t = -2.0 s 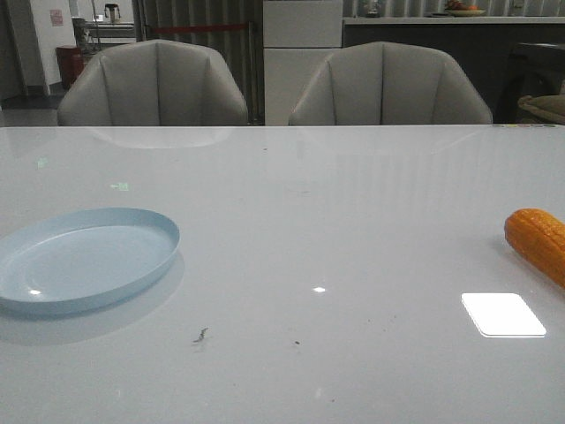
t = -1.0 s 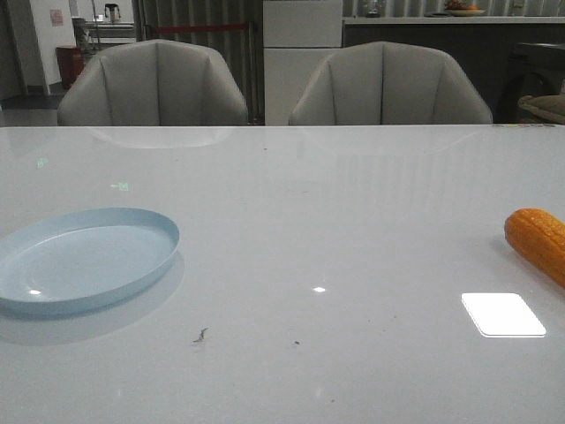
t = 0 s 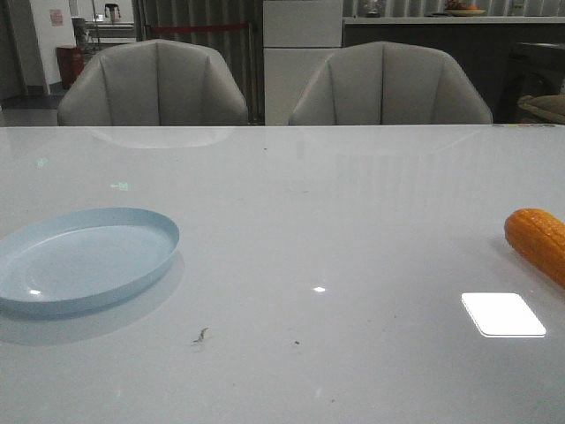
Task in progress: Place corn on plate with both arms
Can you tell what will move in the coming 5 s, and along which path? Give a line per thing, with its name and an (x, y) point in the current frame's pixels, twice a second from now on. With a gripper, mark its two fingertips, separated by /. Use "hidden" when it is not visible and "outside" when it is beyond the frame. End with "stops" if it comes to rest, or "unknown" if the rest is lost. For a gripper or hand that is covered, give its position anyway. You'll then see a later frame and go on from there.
light blue plate: (81, 260) (81, 260) (81, 260) (81, 260) (81, 260) (81, 260) (95, 251) (156, 183) (221, 172) (274, 226) (300, 257)
robot's left gripper: outside outside outside outside outside/(26, 223) outside/(30, 267) (10, 261)/(24, 260) (76, 165)/(86, 162) (181, 144)/(191, 139) (212, 209)/(223, 205) (213, 216)/(236, 211)

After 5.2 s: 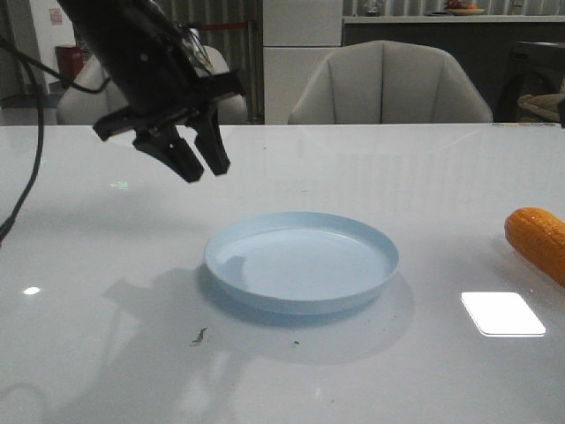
orange corn cob: (554, 248) (554, 248) (554, 248) (553, 248) (552, 249) (548, 248) (460, 230) (373, 213) (303, 205) (304, 238) (305, 250)
robot's left gripper: (202, 172)/(224, 166) outside outside outside outside outside outside outside outside stops
robot's right gripper: outside outside outside outside (545, 232)/outside (547, 260)/outside (541, 265)/outside (379, 145)/(416, 145) (278, 237)/(315, 230) (275, 241)/(314, 234) outside

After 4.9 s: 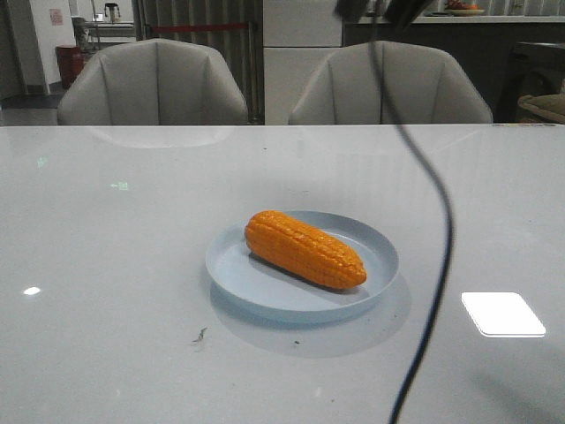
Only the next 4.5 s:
robot's right gripper: outside/(402, 6) outside outside outside outside outside outside outside outside outside

